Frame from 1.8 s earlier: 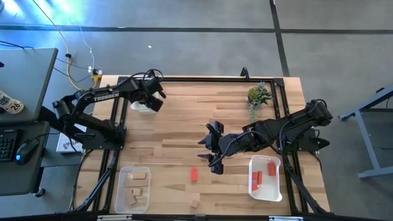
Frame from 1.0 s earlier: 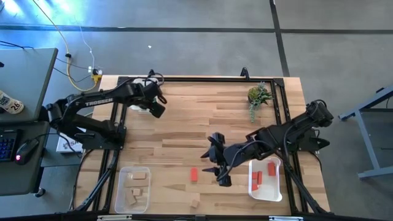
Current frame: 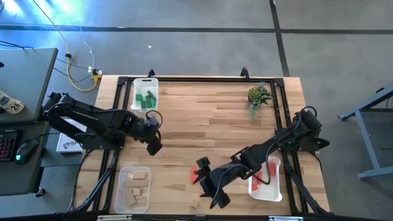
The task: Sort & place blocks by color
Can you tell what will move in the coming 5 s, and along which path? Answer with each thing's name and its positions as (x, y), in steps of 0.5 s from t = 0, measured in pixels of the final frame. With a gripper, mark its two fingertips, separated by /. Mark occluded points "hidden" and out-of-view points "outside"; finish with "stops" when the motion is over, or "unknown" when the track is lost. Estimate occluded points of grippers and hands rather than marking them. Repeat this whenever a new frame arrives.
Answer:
red rectangular block: (194, 174) (194, 174) hidden hidden hidden hidden hidden hidden hidden hidden (189, 150)
robot's left gripper: (156, 137)/(160, 143) (153, 146)/(157, 152) (152, 148)/(156, 154) (153, 147)/(157, 153) (153, 146)/(157, 152) (153, 145)/(158, 151) (153, 145)/(158, 151) (156, 146)/(159, 152) (165, 149)/(165, 158) (171, 146)/(171, 156) (173, 146)/(173, 156)
robot's right gripper: (200, 196)/(194, 184) (198, 204)/(191, 194) (195, 190)/(188, 182) (197, 179)/(190, 173) (198, 178)/(190, 174) (197, 177)/(192, 172) (197, 176)/(195, 173) (188, 178)/(186, 174) (182, 170)/(180, 166) (181, 159)/(181, 154) (190, 153)/(190, 148)

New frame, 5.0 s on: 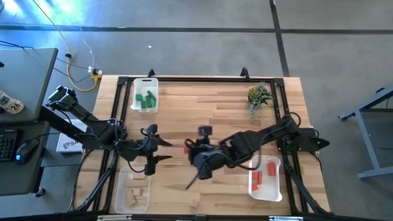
red rectangular block: (189, 150) (214, 157) (228, 165) hidden hidden hidden hidden hidden hidden (270, 180) (270, 180)
robot's left gripper: (173, 146)/(173, 156) (173, 146)/(173, 156) (173, 148)/(172, 158) (173, 151)/(172, 161) (179, 147)/(178, 157) (186, 149)/(184, 159) (188, 147)/(186, 156) (180, 143)/(181, 152) (174, 146)/(176, 153) (170, 148)/(173, 155) (169, 147)/(172, 155)
robot's right gripper: (190, 153)/(190, 148) (215, 159)/(216, 154) (225, 169)/(227, 164) (241, 180)/(243, 175) (254, 189)/(256, 185) (268, 184)/(271, 181) (268, 183)/(273, 178) (254, 182)/(259, 176) (233, 180)/(235, 171) (214, 189)/(211, 180) (202, 188)/(197, 180)

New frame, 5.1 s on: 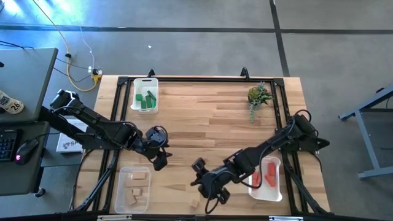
plain wooden block: (195, 203) (195, 203) (195, 203) hidden hidden hidden hidden hidden hidden hidden (163, 169)
robot's left gripper: (169, 147)/(172, 155) (170, 147)/(172, 154) (169, 147)/(172, 154) (169, 147)/(172, 154) (169, 147)/(172, 154) (170, 146)/(172, 154) (170, 146)/(172, 154) (170, 147)/(172, 154) (167, 155)/(167, 164) (159, 168)/(157, 178) (160, 162)/(160, 172)
robot's right gripper: (200, 190)/(195, 183) (200, 203)/(192, 198) (198, 208)/(191, 204) (198, 207)/(191, 203) (198, 205)/(190, 201) (198, 204)/(191, 200) (197, 204)/(192, 201) (194, 198)/(190, 195) (185, 190)/(182, 186) (174, 181)/(172, 176) (166, 171)/(166, 165)

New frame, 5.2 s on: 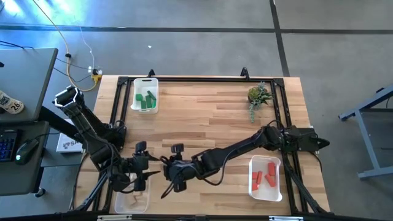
plain wooden block: (161, 166) (160, 163) (159, 164) (158, 166) (155, 172) hidden hidden hidden hidden (130, 177) (130, 177)
robot's left gripper: (161, 161)/(161, 171) (163, 158)/(163, 168) (163, 161)/(163, 166) (162, 163)/(162, 168) (155, 172)/(154, 177) (135, 178)/(135, 183) (129, 178)/(130, 184) (127, 178)/(128, 187) (147, 176)/(146, 185) (167, 137)/(166, 147) (163, 119)/(163, 128)
robot's right gripper: (166, 168)/(165, 163) (163, 165)/(163, 160) (163, 165)/(163, 160) (163, 168)/(163, 160) (167, 171)/(166, 161) (166, 170)/(166, 160) (168, 171)/(168, 161) (175, 169)/(175, 158) (188, 163)/(187, 154) (199, 145)/(198, 136) (202, 129)/(202, 120)

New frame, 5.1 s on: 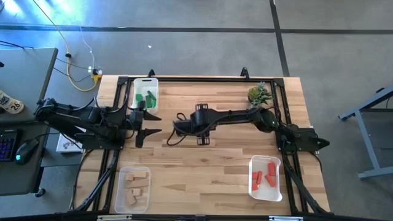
robot's left gripper: (162, 120)/(162, 129) (153, 119)/(153, 128) (152, 117)/(152, 126) (153, 119)/(154, 127) stops
robot's right gripper: (202, 128)/(202, 119) (219, 122)/(219, 113) (229, 121)/(232, 113) (240, 122)/(242, 115) (241, 125)/(243, 118) (240, 131)/(240, 124) (240, 126)/(241, 119) stops

